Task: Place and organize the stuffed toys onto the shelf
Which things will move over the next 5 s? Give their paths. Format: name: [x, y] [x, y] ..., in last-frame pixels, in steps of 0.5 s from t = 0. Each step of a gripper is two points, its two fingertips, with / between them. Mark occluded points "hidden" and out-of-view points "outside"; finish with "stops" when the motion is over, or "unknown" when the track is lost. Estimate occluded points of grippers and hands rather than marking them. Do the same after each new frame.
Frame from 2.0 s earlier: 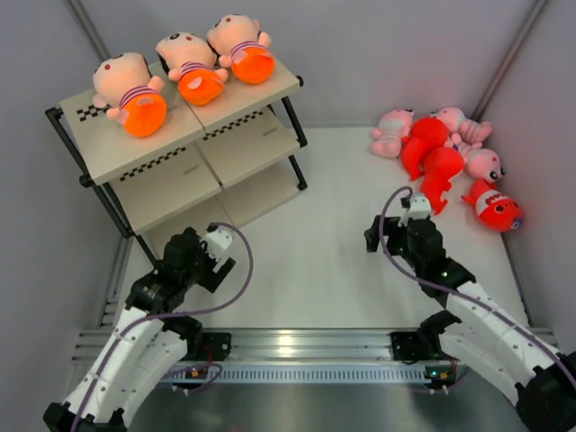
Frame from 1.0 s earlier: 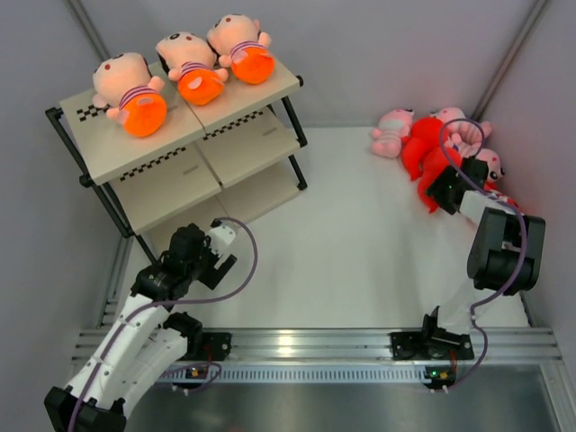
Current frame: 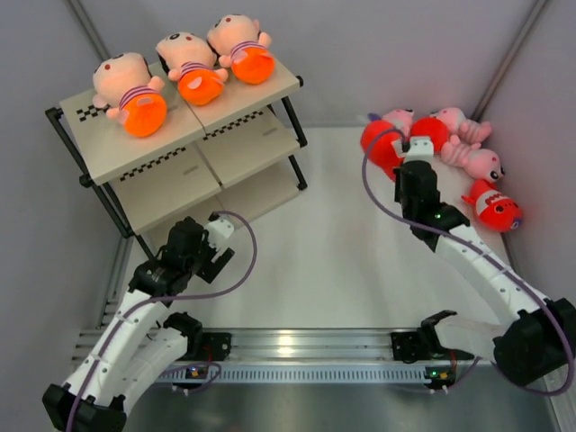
red shark plush: [387, 152] [311, 157] [262, 131] [245, 126] stops
red shark plush: [423, 144] [423, 144] [423, 144] [423, 144] [423, 144] [423, 144] [423, 144] [422, 144] [419, 143] [413, 147] [404, 157]
robot's left gripper: [187, 242]/[213, 262] [182, 242]/[209, 262] [180, 246]/[207, 266] [179, 246]/[206, 266] [179, 247]/[206, 267] [179, 248]/[206, 267] [179, 249]/[206, 270] [181, 252]/[207, 273] [180, 249]/[205, 270] [179, 248]/[205, 269] [178, 243]/[205, 264]
robot's right gripper: [406, 181]/[407, 181] [342, 166]/[342, 165] [286, 144]/[286, 143] [266, 142]/[269, 138] [264, 157]/[280, 138] [303, 194]/[331, 169] [410, 163]/[430, 177] [416, 160]/[428, 178] [400, 156]/[413, 172] [406, 170]/[407, 171] [408, 164]/[409, 164]

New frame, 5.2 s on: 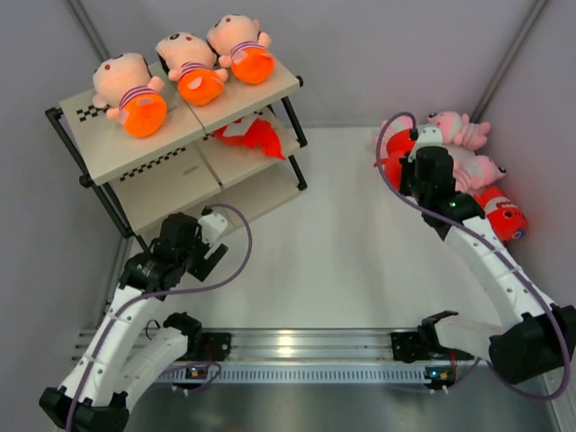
red shark plush: [400, 160] [312, 201] [240, 242] [232, 247] [234, 249] [234, 247] [235, 243] [239, 201] [217, 171] [201, 165] [202, 161]
robot's left gripper: [177, 240]/[205, 261] [183, 239]/[210, 265] [196, 237]/[220, 267] [205, 242]/[215, 257] [212, 250]/[212, 250] [207, 249]/[207, 249] [204, 248]/[204, 248] [165, 241]/[194, 268] [153, 270]/[182, 294] stops
robot's right gripper: [403, 174]/[404, 174] [329, 224]/[329, 223] [265, 259]/[265, 258] [262, 267]/[262, 266] [260, 280]/[264, 250] [258, 259]/[269, 238] [251, 265]/[258, 255] [258, 226]/[259, 225] [242, 190]/[243, 189] [221, 176]/[221, 175] [218, 187]/[225, 171]

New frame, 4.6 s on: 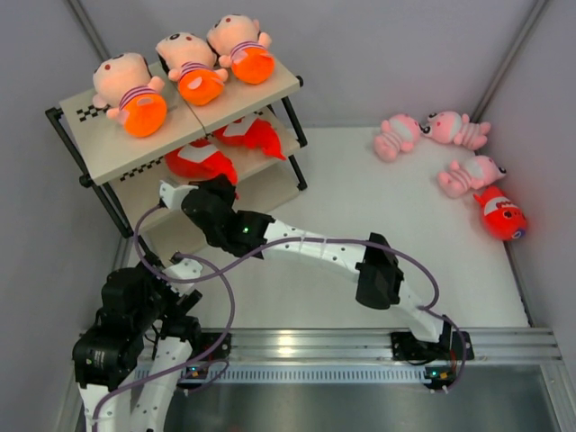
robot's right gripper: [221, 176]/[222, 176] [218, 193]/[227, 171] [215, 205]/[237, 173] [229, 171]/[253, 159] [222, 182]/[228, 180] [226, 174]/[227, 174] [216, 179]/[219, 180] [218, 181]/[248, 181] [413, 174]/[440, 193] [497, 210]/[509, 240] [505, 227]/[505, 228]

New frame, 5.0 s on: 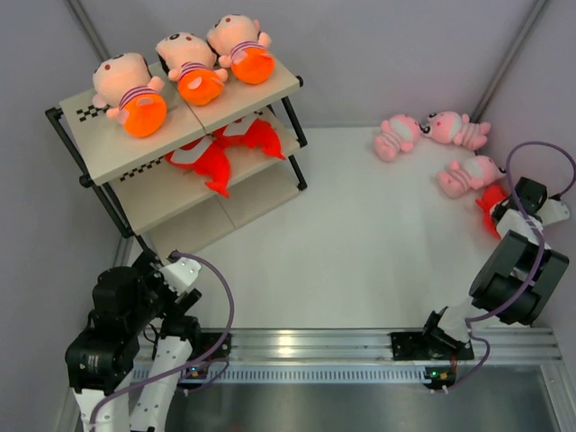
red shark plush: [501, 214] [456, 157] [304, 269] [237, 295] [218, 293] [213, 263] [207, 255] [187, 231] [167, 226] [140, 202] [139, 190]
robot's left gripper: [155, 265]/[185, 291] [157, 254]/[188, 281] [175, 249]/[204, 280] [199, 257]/[220, 293] [211, 275]/[211, 275] [192, 246]/[193, 247] [187, 244]/[187, 245] [98, 231]/[146, 240] [36, 253]/[100, 251] [41, 250]/[104, 249] [49, 247]/[109, 248]
robot's right gripper: [505, 227]/[505, 227] [465, 174]/[466, 175] [309, 257]/[309, 256] [239, 270]/[238, 269] [233, 270]/[223, 254] [244, 270]/[260, 242] [220, 283]/[225, 275] [205, 260]/[205, 259] [182, 251]/[183, 251] [155, 230]/[156, 229] [152, 207]/[159, 207]

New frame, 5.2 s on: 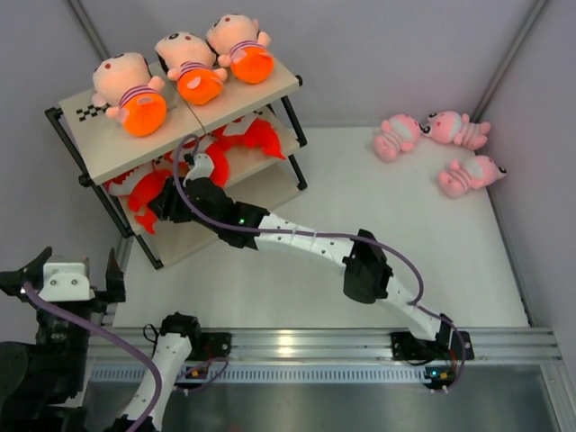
red shark plush: [247, 130] [247, 130] [247, 130] [247, 130] [247, 130] [247, 130] [247, 130] [247, 130] [242, 126] [237, 122] [243, 126]
pink striped plush: [471, 175] [471, 175] [471, 175] [471, 175] [471, 175] [450, 166] [375, 164] [294, 189] [260, 191] [259, 186] [263, 186]
robot's left gripper: [50, 247]/[111, 248] [57, 247]/[116, 249] [75, 252]/[130, 258] [88, 251]/[140, 259] [108, 252]/[153, 262] [109, 253]/[154, 263] stops
robot's right gripper: [150, 205]/[164, 204] [148, 209]/[173, 206] [244, 226]/[269, 216] [440, 186]/[459, 209] [450, 182]/[464, 203] [456, 191]/[457, 191] [345, 187]/[346, 187] [292, 222]/[292, 221] [274, 201]/[275, 201] [273, 196]/[283, 192] [282, 200]/[290, 201]

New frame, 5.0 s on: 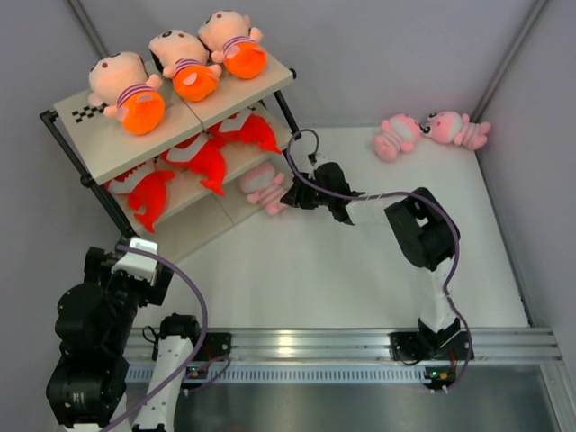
pink striped plush: [264, 186] [261, 176] stops
pink striped plush: [397, 137] [397, 137] [397, 137] [397, 137] [397, 137] [397, 132] [396, 138] [371, 170] [301, 216] [259, 252] [232, 244]
robot's left gripper: [114, 253]/[158, 264] [114, 253]/[158, 264] [114, 253]/[158, 264] [115, 255]/[158, 266] [115, 256]/[158, 267] [115, 256]/[158, 267] [115, 256]/[158, 268] [124, 258]/[164, 271] [129, 261]/[169, 275] [132, 264]/[171, 278] [133, 265]/[172, 280]
robot's right gripper: [282, 200]/[289, 200] [277, 184]/[279, 184] [272, 183]/[283, 186] [332, 160]/[348, 166] [389, 147]/[402, 160] [390, 150]/[397, 161] [392, 160]/[392, 160] [375, 166]/[375, 166] [314, 219]/[314, 219] [271, 258]/[271, 258] [245, 247]/[245, 246]

